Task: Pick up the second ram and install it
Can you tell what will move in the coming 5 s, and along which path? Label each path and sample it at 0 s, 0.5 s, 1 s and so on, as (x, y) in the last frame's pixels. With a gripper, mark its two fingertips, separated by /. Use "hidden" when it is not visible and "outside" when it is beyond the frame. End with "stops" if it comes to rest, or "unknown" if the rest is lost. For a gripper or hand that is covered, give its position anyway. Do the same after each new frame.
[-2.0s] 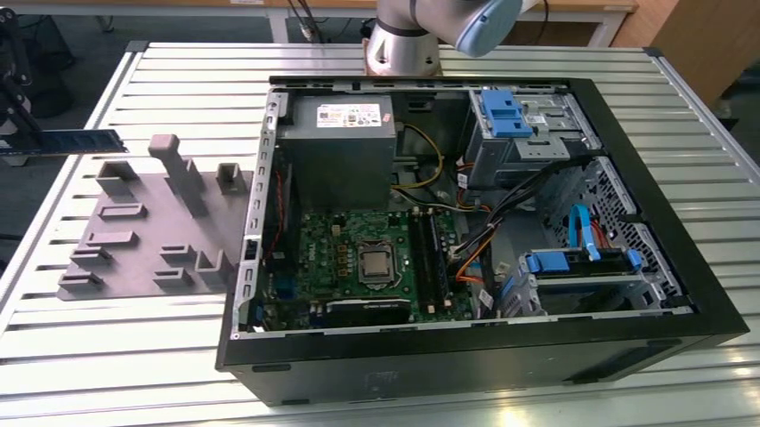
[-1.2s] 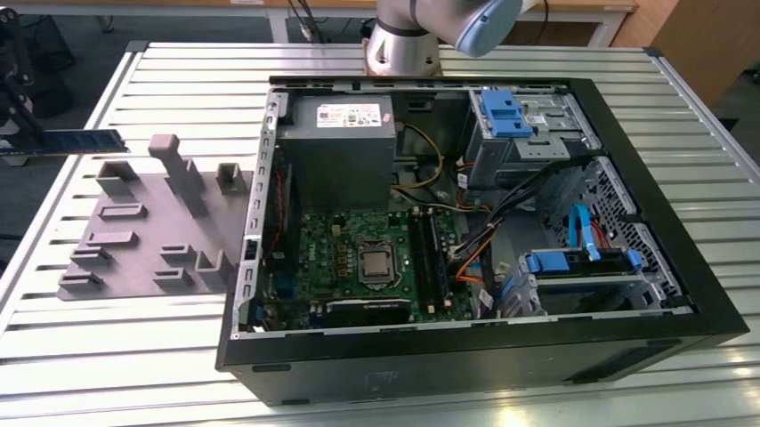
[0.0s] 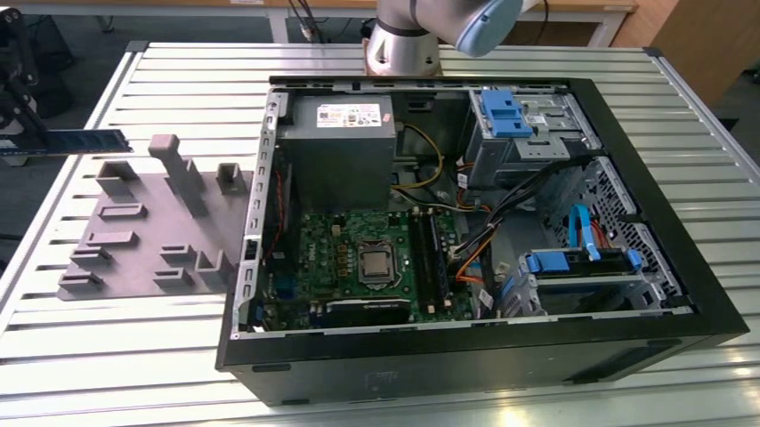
blue RAM stick: (43, 142) (48, 142) (54, 142) (60, 142) (60, 141) (61, 140) (62, 137) (63, 135) (68, 134) (73, 134) (79, 134)
gripper: (39, 145)/(37, 148) (46, 145)/(44, 148) (53, 145)/(51, 148) (57, 145)/(55, 148) (56, 144)/(54, 147) (51, 138)/(49, 141) (52, 136)/(50, 139) (59, 136)/(57, 139) (66, 136)/(64, 139) (72, 136)/(70, 139) (76, 136)/(75, 139)

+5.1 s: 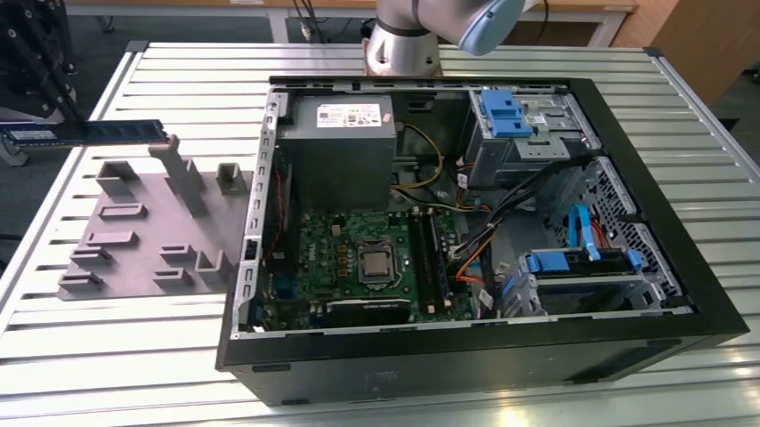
blue RAM stick: (80, 134) (81, 134) (83, 134) (85, 134) (89, 134) (94, 133) (100, 133) (107, 133) (114, 133) (122, 133) (131, 133)
gripper: (77, 136)/(75, 139) (79, 136)/(77, 139) (80, 136)/(78, 139) (81, 136)/(80, 139) (85, 136)/(84, 139) (91, 136)/(89, 139) (95, 136)/(94, 138) (101, 135)/(99, 138) (108, 135)/(107, 138) (116, 135)/(114, 138) (125, 135)/(124, 138)

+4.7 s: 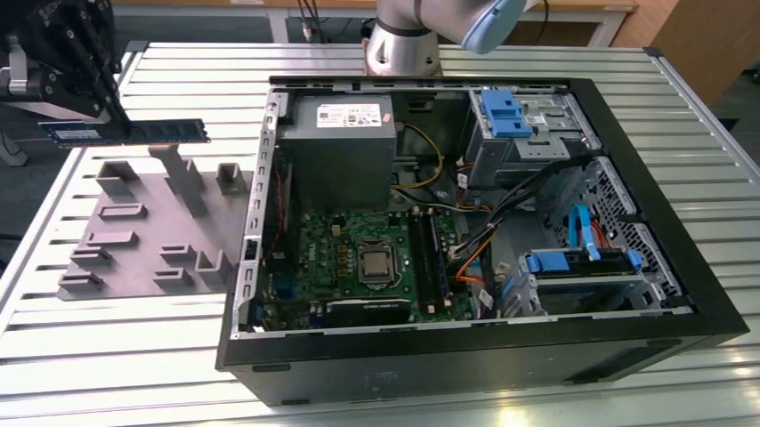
blue RAM stick: (126, 133) (134, 133) (143, 133) (153, 133) (165, 132) (176, 132) (185, 132) (196, 132) (207, 132) (217, 131) (227, 131)
gripper: (119, 135)/(118, 138) (129, 135)/(128, 138) (139, 135)/(137, 138) (148, 135)/(147, 138) (158, 135)/(157, 138) (169, 134)/(168, 137) (179, 134)/(178, 137) (190, 134)/(189, 137) (200, 134)/(200, 137) (211, 134)/(210, 137) (221, 134)/(221, 137)

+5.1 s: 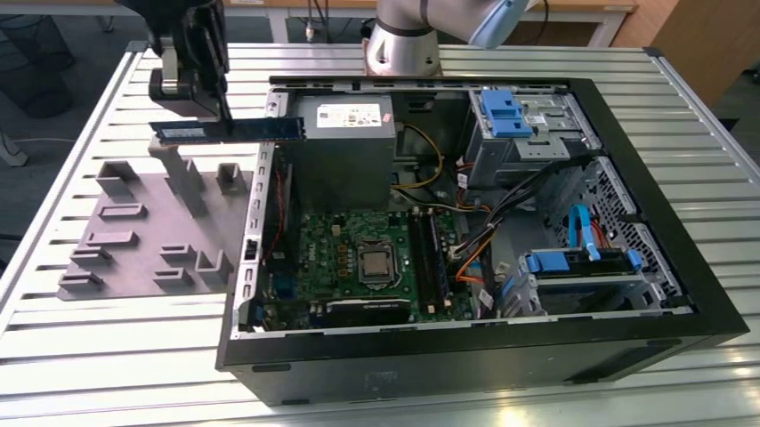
blue RAM stick: (229, 130) (241, 130) (250, 130) (262, 130) (271, 130) (281, 130) (291, 130) (298, 130) (304, 130) (311, 129) (317, 129)
gripper: (223, 134)/(223, 137) (234, 133)/(233, 136) (244, 133)/(243, 136) (254, 133)/(253, 136) (264, 133)/(264, 136) (274, 133)/(274, 136) (283, 133)/(283, 136) (288, 133)/(288, 136) (295, 133)/(295, 135) (303, 132)/(302, 135) (309, 132)/(309, 135)

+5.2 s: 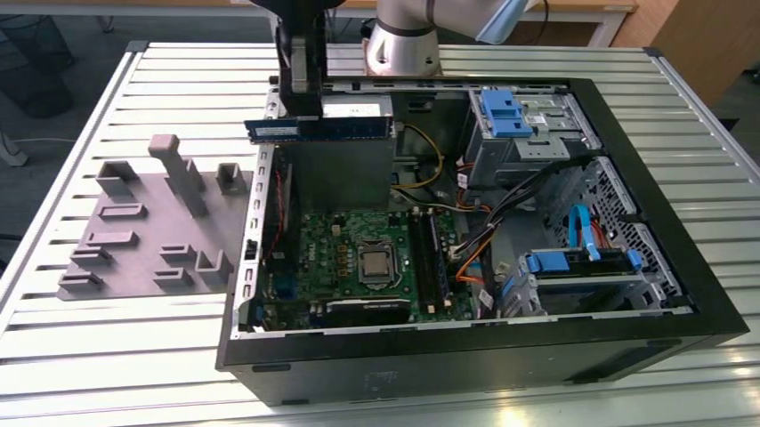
blue RAM stick: (319, 129) (326, 129) (334, 129) (342, 129) (357, 129) (372, 129) (387, 129) (401, 129) (411, 130) (422, 130) (432, 130)
gripper: (311, 132)/(311, 135) (318, 132)/(318, 135) (326, 132)/(326, 135) (333, 132)/(333, 135) (340, 132)/(341, 135) (353, 132)/(354, 135) (373, 132)/(373, 135) (393, 132)/(394, 135) (406, 132)/(407, 135) (412, 133)/(412, 135) (423, 133)/(424, 135)

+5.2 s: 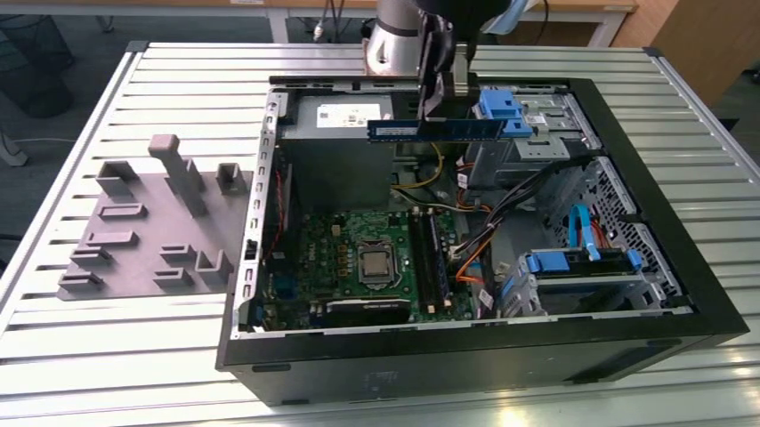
blue RAM stick: (436, 130) (437, 130) (439, 130) (441, 130) (444, 130) (448, 130) stops
gripper: (426, 133)/(427, 135) (427, 133)/(428, 135) (428, 133)/(428, 135) (429, 133)/(429, 135) (437, 132)/(438, 135) stops

